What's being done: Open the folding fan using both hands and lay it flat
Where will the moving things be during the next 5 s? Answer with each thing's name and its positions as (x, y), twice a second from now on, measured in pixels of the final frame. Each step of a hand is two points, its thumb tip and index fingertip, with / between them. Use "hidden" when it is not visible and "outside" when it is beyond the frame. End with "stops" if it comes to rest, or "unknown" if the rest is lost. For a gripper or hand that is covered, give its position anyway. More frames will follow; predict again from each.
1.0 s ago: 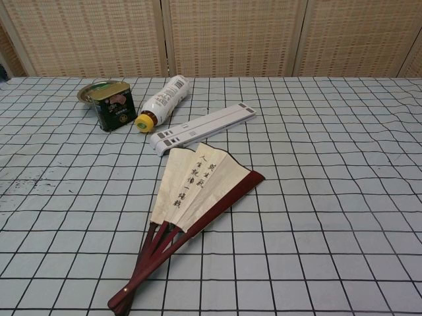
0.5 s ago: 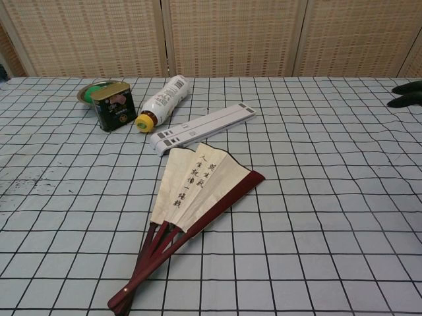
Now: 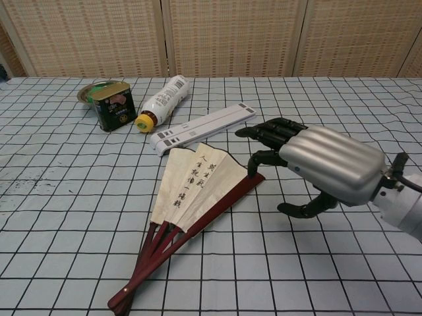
folding paper fan with dark red ribs: (186, 207) (186, 207) (184, 208) (167, 184) (109, 101) (99, 92) (94, 107) (102, 105) (132, 91) (156, 102) (185, 128)
left robot hand: outside outside outside outside (6, 191)/(26, 143) (85, 166)/(93, 121) (107, 135)/(111, 112) (101, 132)/(100, 113) (71, 119)/(67, 102) (58, 127)/(58, 106) (58, 158)/(75, 132)
right robot hand: (279, 207)/(251, 176) (224, 221)/(204, 199) (208, 224)/(205, 213) (203, 188)/(201, 174) (155, 111)/(165, 98) (130, 99)/(141, 88) (123, 113)/(132, 99) (130, 104)/(139, 90) (161, 81)/(169, 64) (198, 89)/(207, 72) (245, 123)/(253, 111)

